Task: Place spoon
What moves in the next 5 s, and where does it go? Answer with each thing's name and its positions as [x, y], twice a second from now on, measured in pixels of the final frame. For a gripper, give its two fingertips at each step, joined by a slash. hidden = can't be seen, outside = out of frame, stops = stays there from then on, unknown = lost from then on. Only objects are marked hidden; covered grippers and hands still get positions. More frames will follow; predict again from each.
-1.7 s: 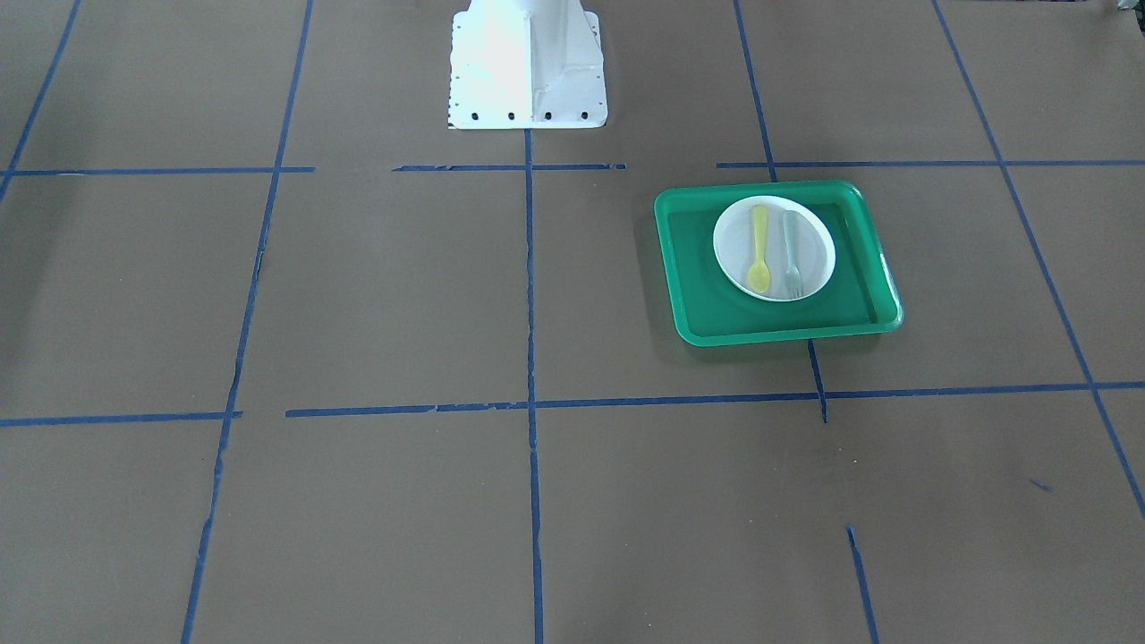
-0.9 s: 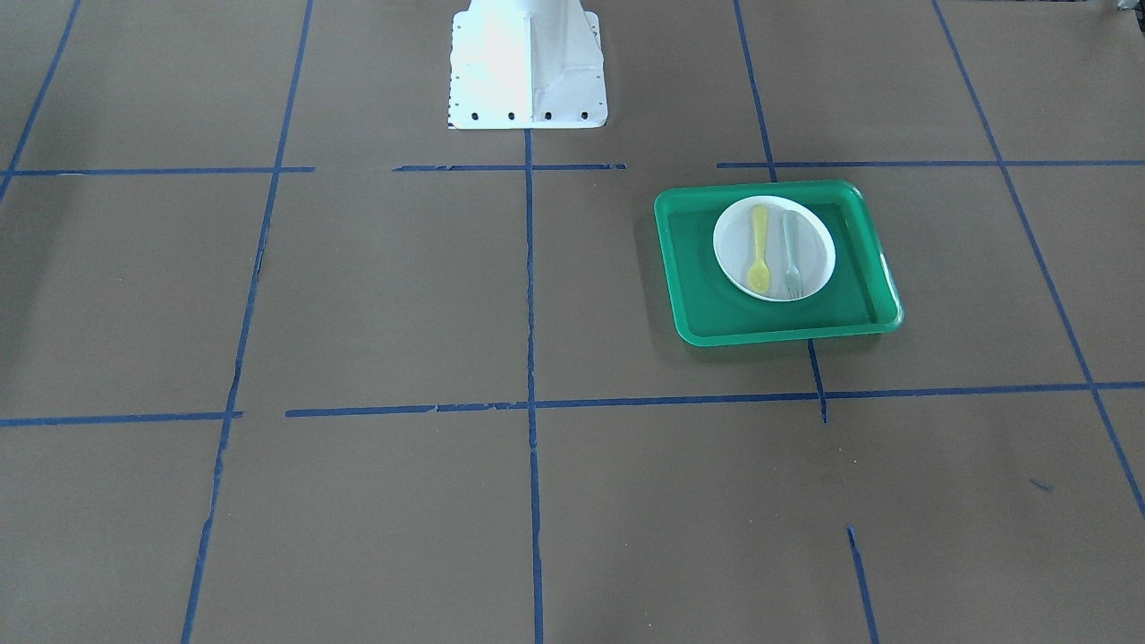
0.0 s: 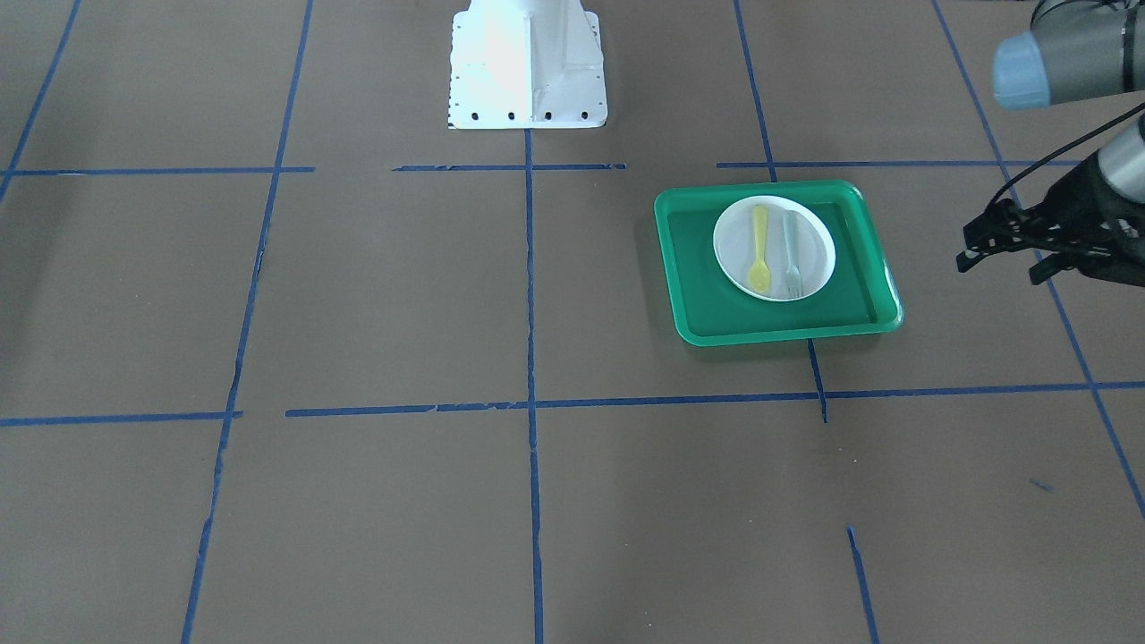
yellow spoon: [759, 252] [759, 252] [759, 252] [759, 252] [758, 251] [756, 250] [755, 248] [743, 247] [714, 249] [696, 258] [683, 265]
robot's left gripper: [1037, 279]/[969, 266] [880, 289]/[815, 279] [803, 274]/[746, 263] [780, 263]/[734, 254] [774, 261]/[734, 253] [767, 259]/[736, 252] [755, 255]/[746, 253] [752, 243]/[742, 241] [715, 248]/[706, 247] [685, 265]/[677, 265] [681, 269]/[673, 269]

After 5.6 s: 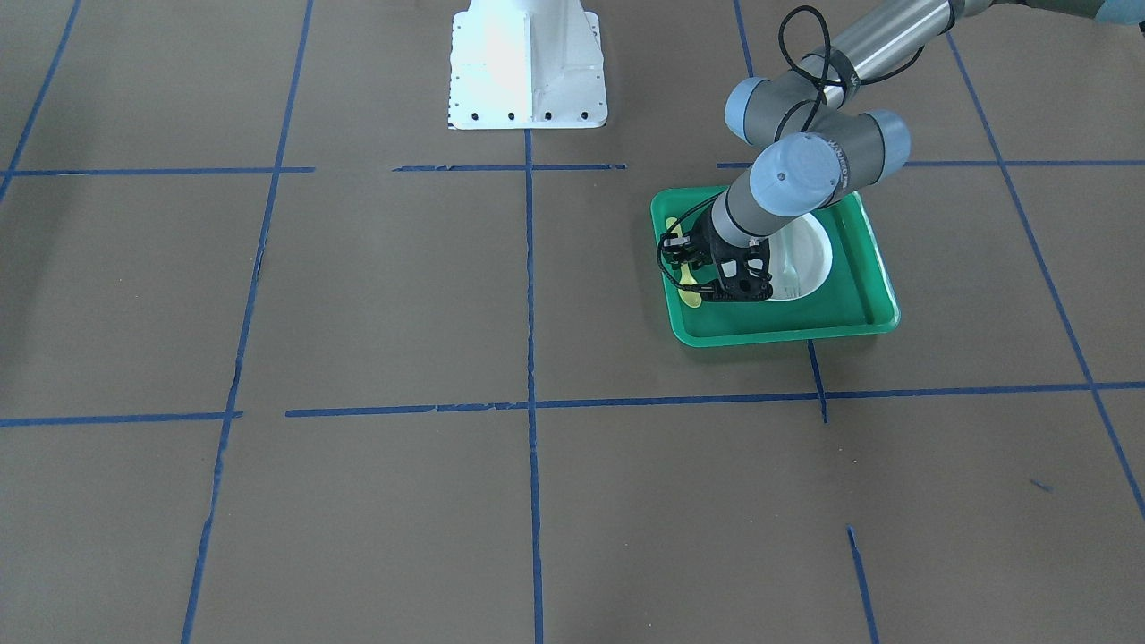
robot's left gripper: [687, 268]/[671, 268] [715, 266]/[670, 264] [789, 274]/[741, 270] [987, 286]/[932, 280] outside/[1113, 249] outside outside outside outside stops

